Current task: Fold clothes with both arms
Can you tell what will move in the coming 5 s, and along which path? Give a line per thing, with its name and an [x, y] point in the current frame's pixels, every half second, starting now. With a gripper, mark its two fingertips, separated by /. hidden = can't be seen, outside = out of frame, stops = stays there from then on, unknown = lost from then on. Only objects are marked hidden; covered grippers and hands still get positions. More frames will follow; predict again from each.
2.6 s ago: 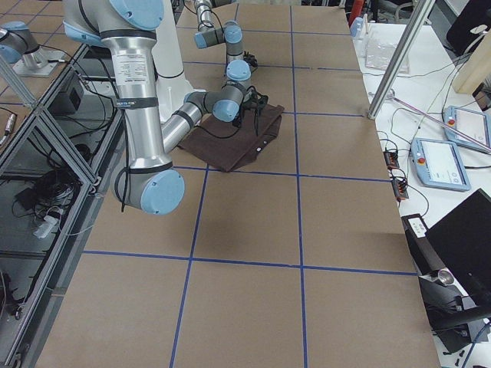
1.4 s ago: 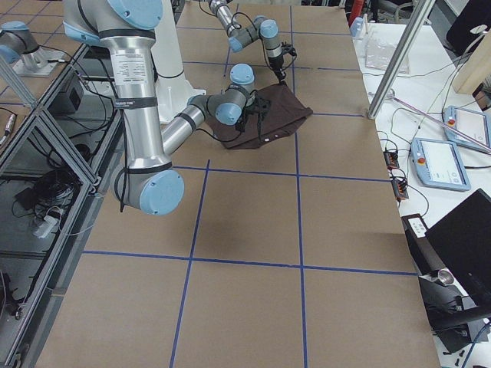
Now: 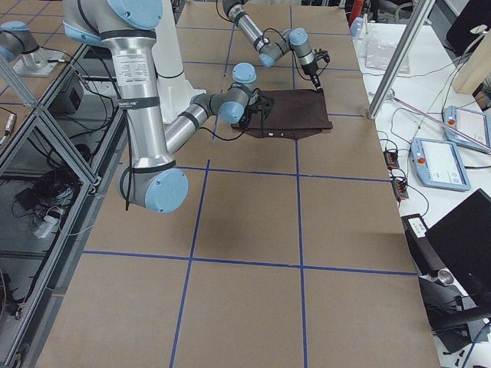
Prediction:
robot's left gripper: [319, 92]/[319, 92] [321, 93]/[321, 94] [324, 84]/[326, 91] [316, 71]/[318, 78] [302, 54]/[303, 61] [298, 55]/[299, 62] [296, 57]/[296, 65] stops
robot's right gripper: [255, 114]/[247, 130] [255, 114]/[247, 130] [256, 114]/[250, 130] [256, 114]/[252, 129] [247, 109]/[246, 121] [237, 111]/[237, 122] [235, 116]/[236, 125] [234, 118]/[235, 127] [235, 120]/[236, 129] [238, 123]/[240, 132] [241, 127]/[243, 136]

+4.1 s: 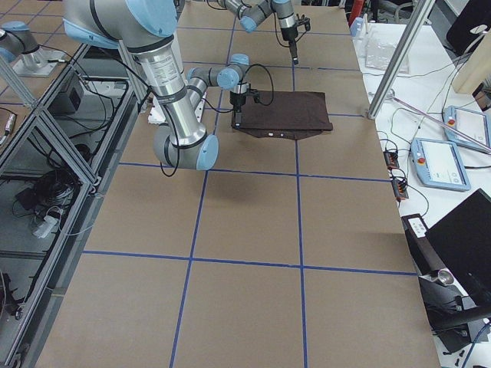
robot's right gripper: [235, 121]/[237, 129] [239, 124]/[241, 133] [241, 128]/[243, 136] [243, 114]/[246, 125] [242, 108]/[246, 120] [238, 116]/[243, 123] [237, 118]/[240, 123] stops

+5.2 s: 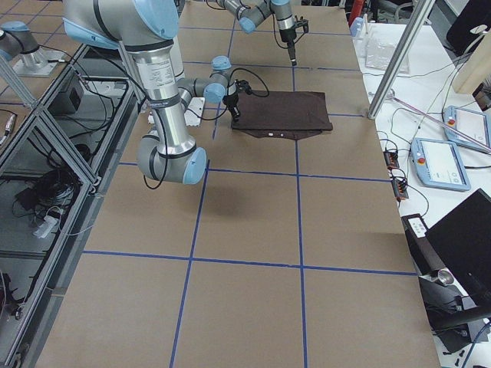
robot's right gripper: [236, 121]/[237, 121] [239, 121]/[239, 121] [238, 128]/[238, 128] [233, 136]/[233, 136] [235, 134]/[237, 138] [249, 120]/[253, 131] [272, 114]/[276, 125] [279, 119]/[285, 130] [275, 129]/[279, 141] [271, 132]/[274, 143] [268, 134]/[272, 145]

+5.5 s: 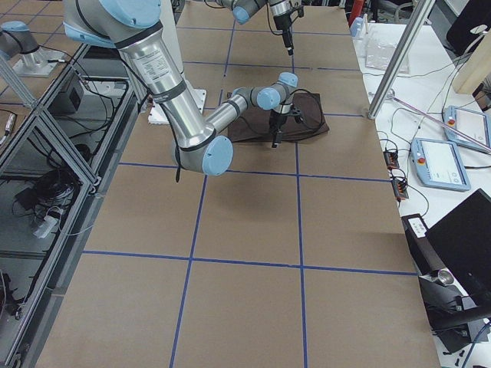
robot's left gripper: [292, 50]/[291, 56] [292, 51]/[291, 56] [291, 51]/[291, 56] [292, 50]/[291, 55] [292, 50]/[291, 55] [291, 51]/[290, 56] [290, 51]/[289, 56] [285, 53]/[285, 58] [266, 62]/[270, 66] [240, 80]/[247, 86] [227, 87]/[234, 95]
robot's right gripper: [270, 136]/[273, 147] [275, 141]/[279, 153] [286, 133]/[291, 144] [300, 122]/[306, 133] [307, 123]/[313, 134] [309, 129]/[315, 140] [314, 135]/[320, 147] [316, 128]/[322, 140] [299, 122]/[303, 136] [271, 117]/[272, 132] [263, 114]/[263, 129]

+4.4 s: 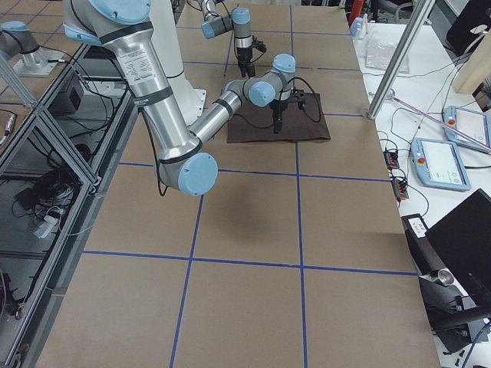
robot's left gripper: [245, 77]/[252, 83] [228, 86]/[235, 94] [226, 91]/[233, 98] [227, 92]/[233, 99] [229, 95]/[231, 97] [230, 94]/[230, 94] stops
robot's right gripper: [276, 118]/[277, 133] [264, 114]/[264, 129] [262, 113]/[261, 128] [261, 113]/[261, 128] [262, 113]/[261, 128] [261, 113]/[260, 127] [254, 110]/[248, 124] [243, 121]/[233, 133] [235, 126]/[225, 137] stops

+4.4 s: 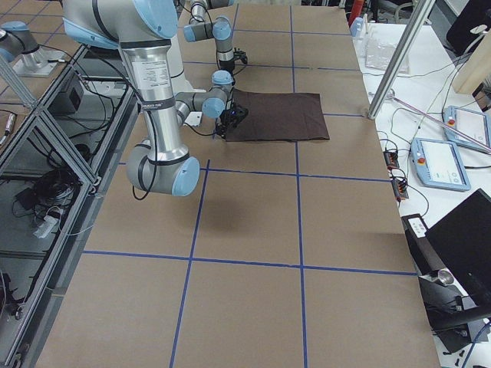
dark brown T-shirt: [275, 117] [276, 117] [276, 117] [277, 117] [277, 117] [274, 115] [273, 113] [275, 112] [278, 112] [283, 113] [286, 114]
robot's left gripper: [231, 91]/[231, 91] [231, 91]/[231, 91] [231, 91]/[231, 91] [231, 91]/[231, 91] [231, 90]/[231, 91] [230, 86]/[230, 86] [222, 75]/[222, 75] [232, 72]/[232, 72] [263, 76]/[263, 76] [302, 79]/[304, 80] [316, 69]/[323, 74]
robot's right gripper: [234, 127]/[224, 138] [235, 128]/[225, 139] [234, 130]/[226, 138] [233, 132]/[231, 134] [235, 129]/[235, 129] [234, 122]/[234, 123] [223, 111]/[223, 111] [240, 112]/[240, 112] [272, 111]/[272, 112] [303, 120]/[300, 123] [318, 123]/[310, 134]

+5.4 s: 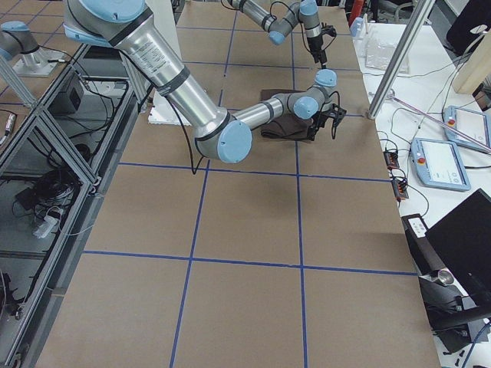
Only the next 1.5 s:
robot's left gripper: [316, 64]/[323, 70] [313, 61]/[319, 67] [312, 61]/[317, 67] [306, 53]/[310, 57]
robot's right gripper: [321, 127]/[312, 139] [324, 140]/[318, 154] [316, 137]/[312, 151] [302, 123]/[294, 135]

